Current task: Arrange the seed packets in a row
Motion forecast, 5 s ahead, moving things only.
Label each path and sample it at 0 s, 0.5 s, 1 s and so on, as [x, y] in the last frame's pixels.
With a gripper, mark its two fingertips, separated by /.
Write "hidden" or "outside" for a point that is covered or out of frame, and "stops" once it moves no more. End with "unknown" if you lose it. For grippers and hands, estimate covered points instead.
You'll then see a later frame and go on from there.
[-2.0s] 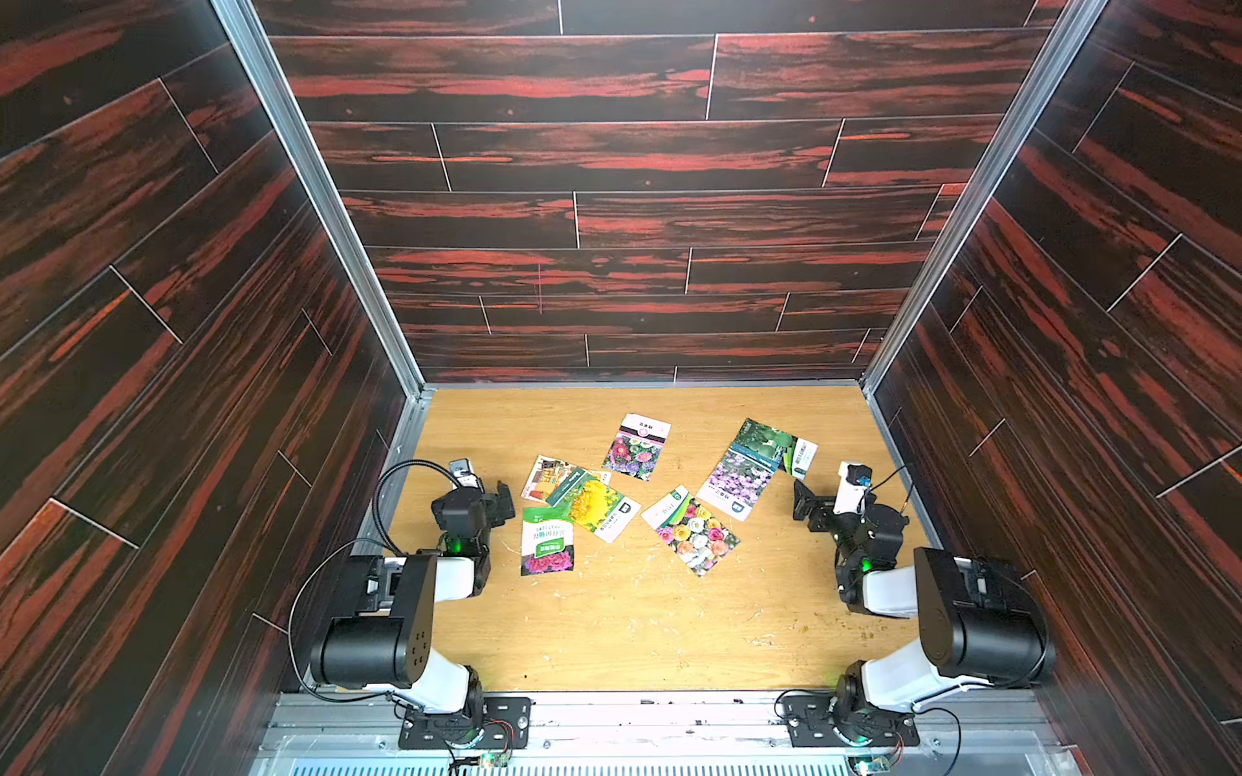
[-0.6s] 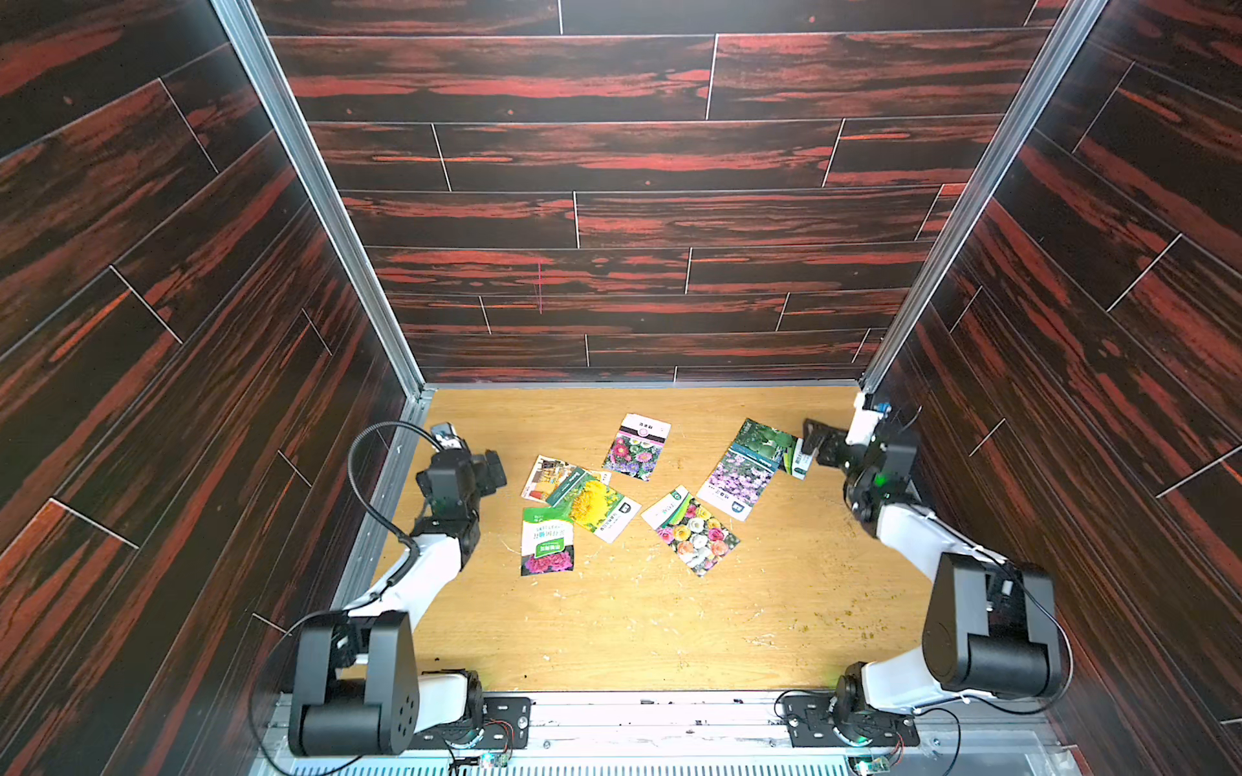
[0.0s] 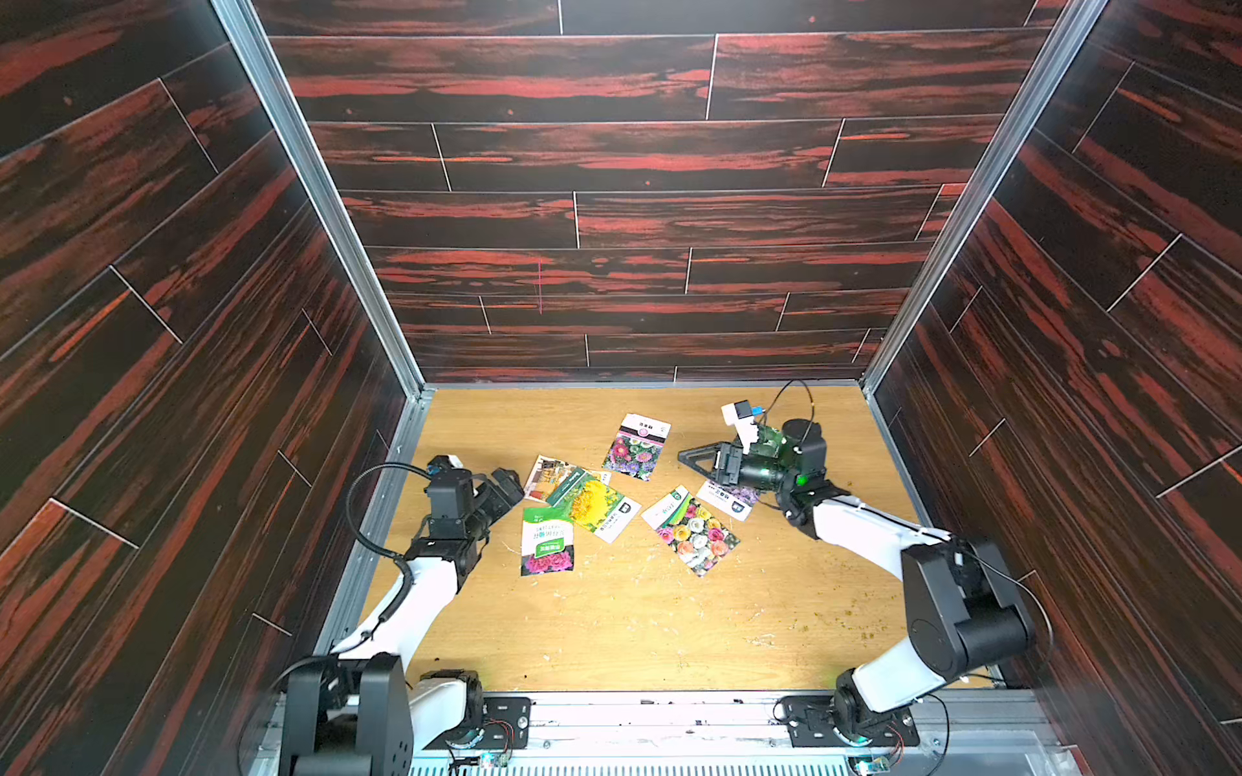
yellow marigold seed packet: [592, 504] [592, 504] [592, 504] [594, 502] [609, 495] [588, 442] [592, 411] [603, 408] [607, 409] [614, 451] [563, 501]
robot's left gripper: [481, 503]/[515, 475] [516, 499]/[545, 474] [545, 494]/[573, 475] [563, 494]/[581, 481] [576, 488]/[576, 487] [558, 447]/[558, 447] [563, 426]/[563, 425] [575, 420]/[575, 419] [578, 423]/[579, 423] [532, 457]/[561, 433] [514, 460]/[549, 436]
robot's right gripper: [680, 455]/[689, 461] [647, 473]/[664, 487] [633, 505]/[654, 521] [615, 505]/[635, 521] [628, 501]/[649, 518] [638, 449]/[643, 469] [629, 436]/[627, 457] [624, 431]/[621, 447] [627, 428]/[626, 429] [634, 453]/[634, 453] [612, 504]/[612, 504]

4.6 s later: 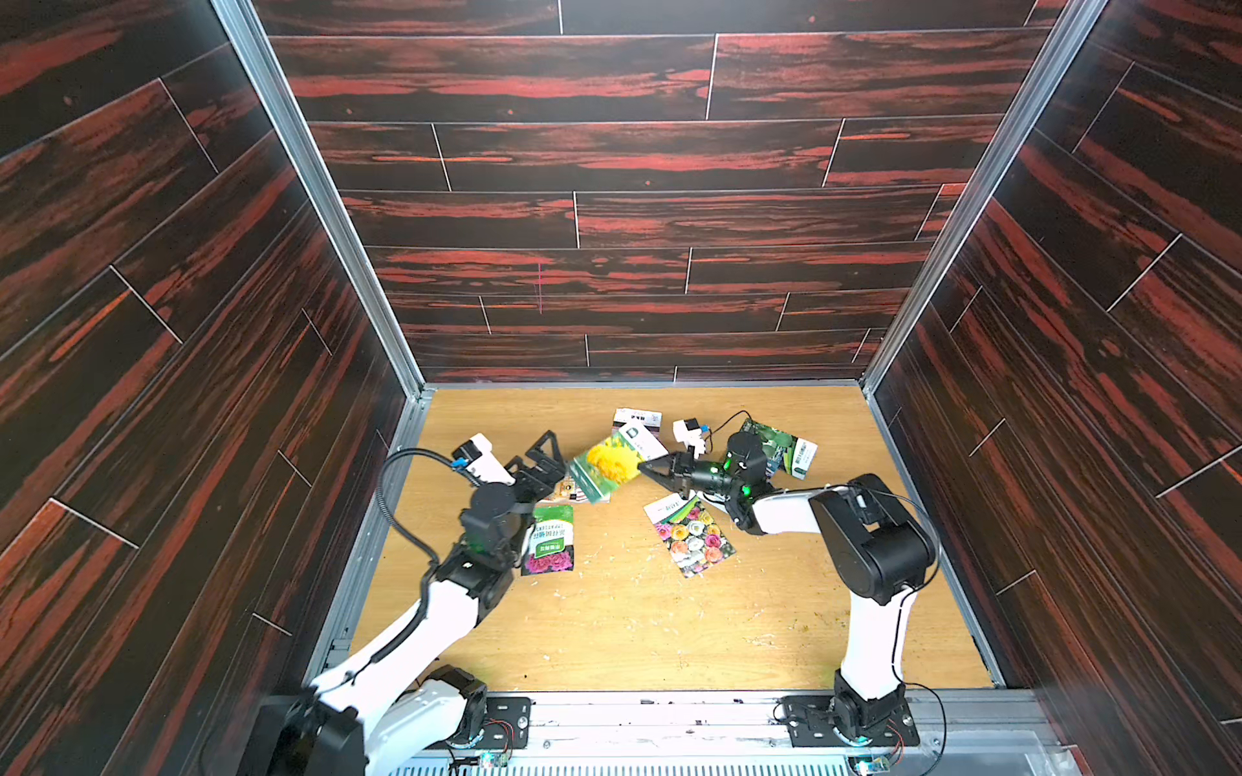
yellow marigold seed packet: [615, 460] [550, 512] [485, 564] [471, 577] stops
robot's left gripper: [520, 458]/[551, 434] [512, 464]/[547, 438] [495, 470]/[529, 438] [486, 476]/[521, 443] [485, 478]/[520, 444] [483, 479]/[519, 446] [479, 504]/[515, 470] [504, 542]/[538, 510] [519, 538]/[548, 512] [548, 519]/[554, 514] [561, 511]/[564, 508]
robot's right gripper: [638, 466]/[638, 466] [588, 516]/[588, 517] [502, 543]/[502, 544] [487, 563]/[488, 563] [481, 559]/[488, 564] [487, 554]/[503, 560] [532, 541]/[551, 544] [567, 530]/[584, 535] [562, 532]/[578, 538] [569, 534]/[583, 541] [575, 530]/[588, 538]

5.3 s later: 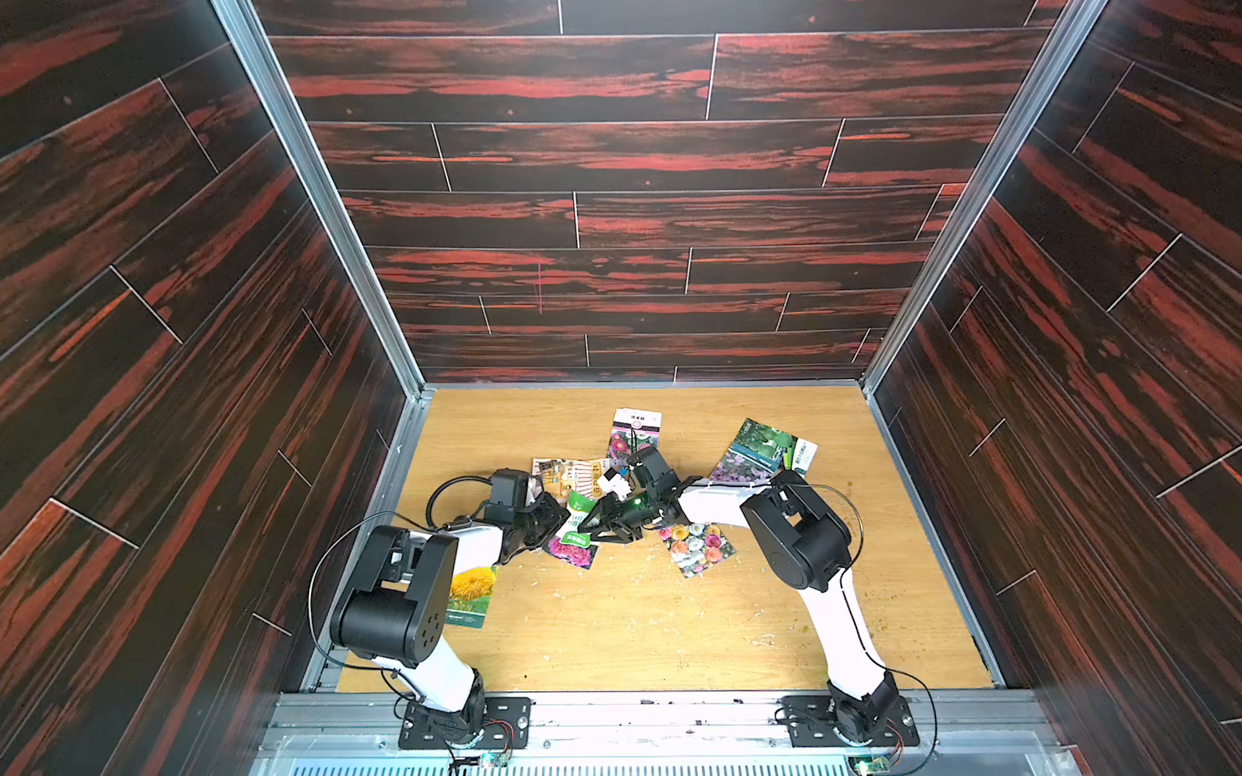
green and white seed packet with magenta flowers: [576, 530] [579, 519] [590, 505] [607, 492] [619, 486] [631, 486] [645, 467] [658, 433] [664, 414] [665, 431] [674, 469]
robot's left gripper: [567, 518]/[570, 514] [566, 518]/[566, 517] [572, 497]/[573, 496] [592, 473]/[592, 473] [601, 471]/[601, 470] [605, 475]/[605, 475] [587, 480]/[598, 459] [600, 463]/[612, 448] [637, 439]/[643, 428] [649, 428]/[649, 428] [649, 459]/[649, 459]
robot's right gripper: [580, 529]/[592, 537] [593, 525]/[605, 533] [622, 503]/[635, 511] [623, 488]/[628, 501] [631, 476]/[635, 491] [634, 462]/[634, 463] [664, 428]/[664, 429] [693, 383]/[693, 383] [695, 393]/[695, 393] [685, 395]/[685, 396] [721, 429]/[727, 439]

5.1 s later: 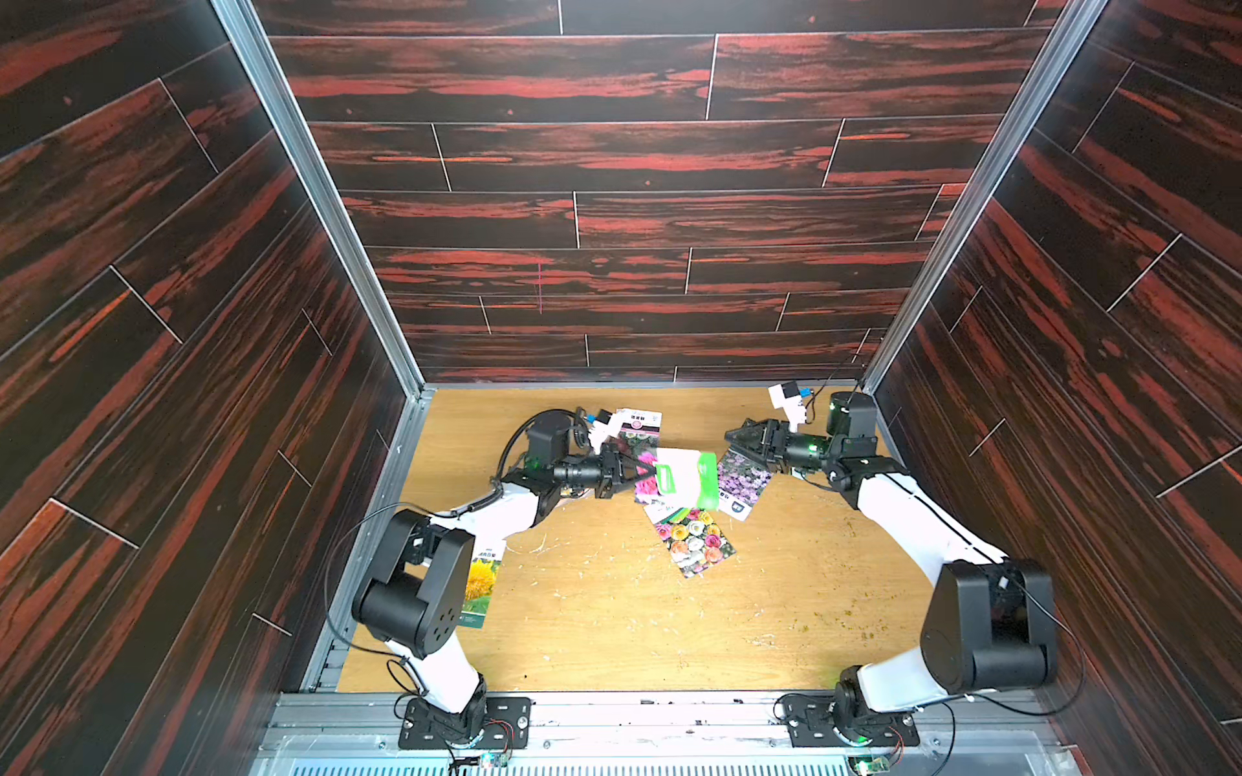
green and white seed packet with magenta flowers: [675, 477] [678, 511] [678, 527] [672, 536] [668, 532] [663, 522] [647, 500] [623, 485] [584, 516] [552, 542] [543, 551]
robot's left gripper: [655, 471]/[655, 471] [658, 499]/[658, 499] [657, 509]/[657, 509] [653, 518]/[653, 518] [647, 512]/[647, 512] [633, 498]/[634, 480] [612, 469]/[613, 447] [604, 390]/[621, 393] [513, 438]/[561, 434] [411, 463]/[467, 437] [403, 486]/[459, 455]
robot's right gripper: [726, 435]/[731, 444] [714, 460]/[715, 472] [686, 486]/[686, 492] [679, 489]/[680, 496] [664, 511]/[664, 512] [661, 502]/[661, 502] [639, 480]/[639, 481] [628, 462]/[628, 462] [597, 498]/[597, 499] [557, 517]/[558, 517] [549, 542]/[549, 543]

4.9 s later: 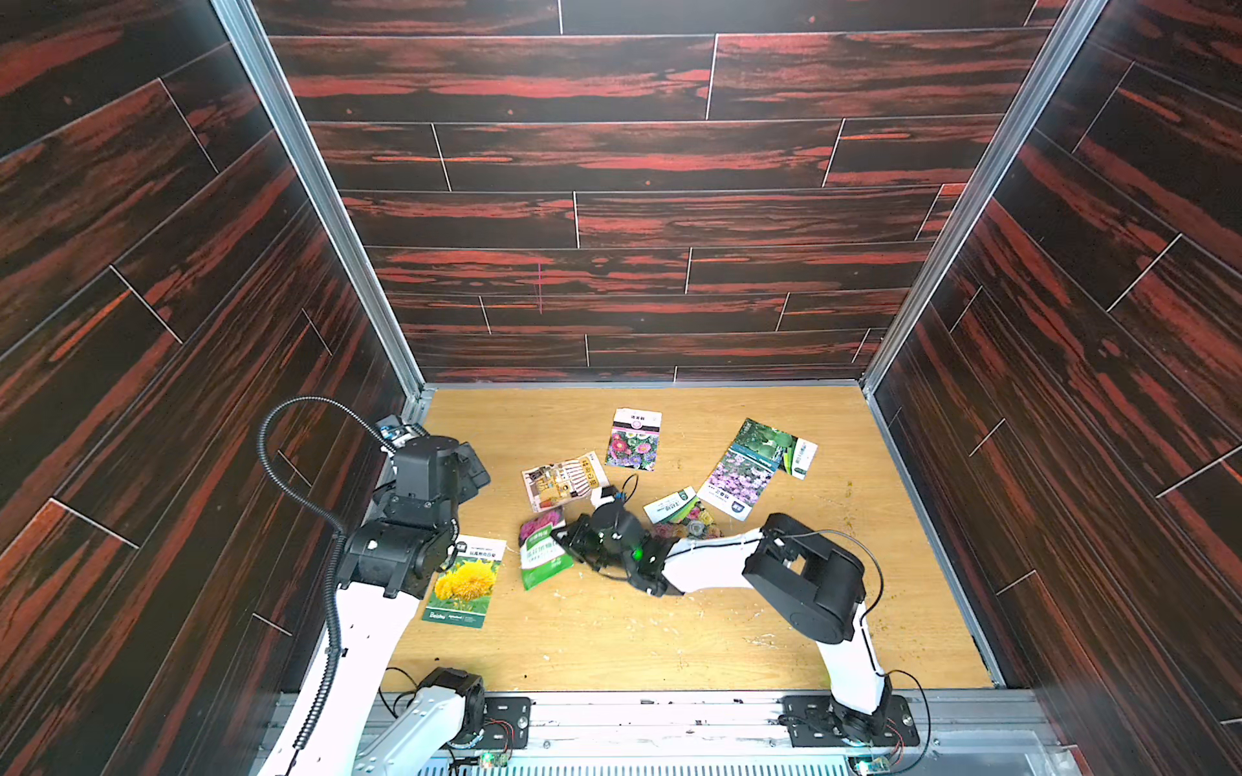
green and white seed packet with magenta flowers: [547, 547] [528, 568] [528, 572] stops
orange striped seed packet: [565, 481] [565, 481] [565, 481] [565, 481] [565, 481] [565, 481] [571, 482] [580, 482] [590, 483] [599, 493] [608, 510]
robot's left gripper: [406, 483]/[462, 453] [403, 500]/[459, 469] [405, 506]/[460, 475] [409, 509]/[463, 479] [413, 511]/[468, 481] [488, 502]/[531, 479] [506, 494]/[536, 467] [523, 481]/[546, 458] [559, 487]/[560, 486] [571, 482]/[571, 482] [577, 474]/[581, 469]
robot's right gripper: [552, 532]/[553, 533] [540, 558]/[541, 559] [538, 558]/[548, 567] [530, 556]/[550, 573] [532, 557]/[567, 577] [605, 501]/[636, 522] [589, 490]/[612, 508] [590, 472]/[610, 492] [594, 464]/[613, 485] [619, 472]/[628, 484] [621, 468]/[621, 469]

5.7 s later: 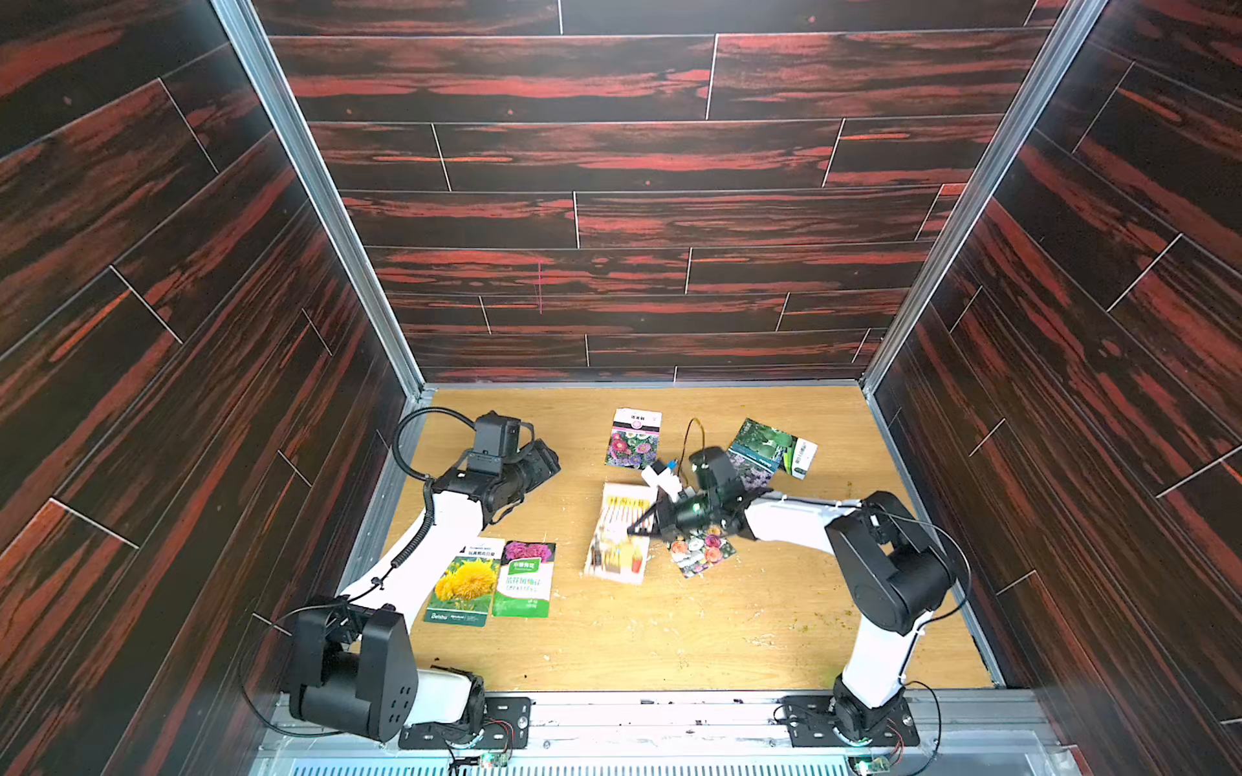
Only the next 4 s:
orange striped seed packet: [621, 533] [594, 579] [582, 582] stops
robot's left gripper: [530, 475]/[556, 457] [531, 477]/[557, 459] [530, 480]/[555, 462] [527, 480]/[553, 462] [528, 480]/[554, 463] [530, 480]/[555, 463] [532, 481]/[557, 464] [533, 482]/[558, 464] [571, 487]/[595, 472]
robot's right gripper: [628, 532]/[629, 532] [597, 586]/[597, 586] [586, 575]/[586, 575] [586, 574]/[586, 575] [579, 564]/[598, 574] [605, 557]/[644, 568] [586, 565]/[622, 573] [578, 573]/[613, 580] [646, 531]/[679, 545]

